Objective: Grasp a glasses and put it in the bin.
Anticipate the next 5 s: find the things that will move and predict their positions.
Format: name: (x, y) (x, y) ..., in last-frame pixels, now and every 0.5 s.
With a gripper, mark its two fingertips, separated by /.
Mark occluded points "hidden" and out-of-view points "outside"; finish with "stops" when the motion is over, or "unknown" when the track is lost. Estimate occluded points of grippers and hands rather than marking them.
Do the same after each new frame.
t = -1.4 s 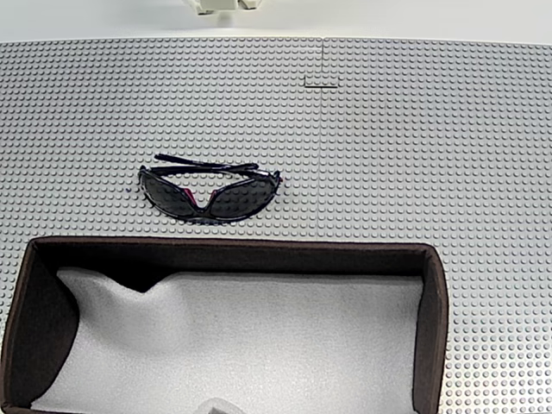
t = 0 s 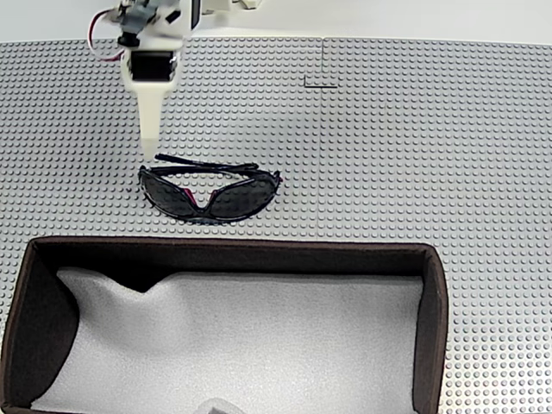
black sunglasses: (210, 191) (209, 193) (207, 194) (205, 196) (201, 175) (161, 170) (151, 157) (162, 190) (177, 237) (182, 265) (185, 274)
white robot gripper: (149, 160)/(151, 156) (160, 172)/(161, 167) (167, 185)/(168, 177) (160, 199)/(164, 181) (160, 197)/(162, 186) (148, 157)/(147, 152) (130, 124)/(128, 125) (137, 177)/(132, 175) (161, 262)/(151, 254) (178, 309)/(161, 301) (204, 324)/(160, 326)

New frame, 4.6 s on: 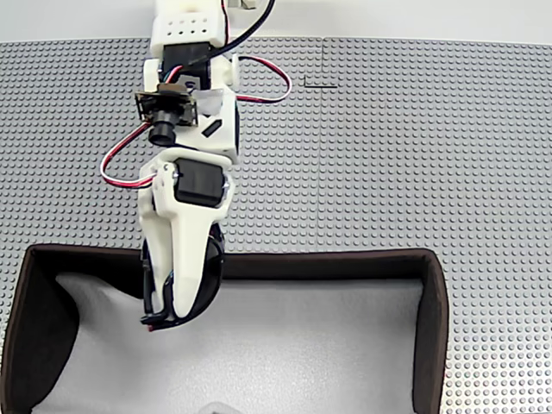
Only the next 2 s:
black sunglasses: (183, 269) (187, 275) (204, 267) (231, 214) (216, 208)
brown fabric bin with grey lining: (225, 337) (225, 339) (225, 337) (224, 327) (224, 324)
white robot gripper: (181, 316)/(162, 309) (210, 324)/(163, 327) (234, 317)/(182, 319) (242, 277)/(223, 270) (222, 256)/(219, 250)

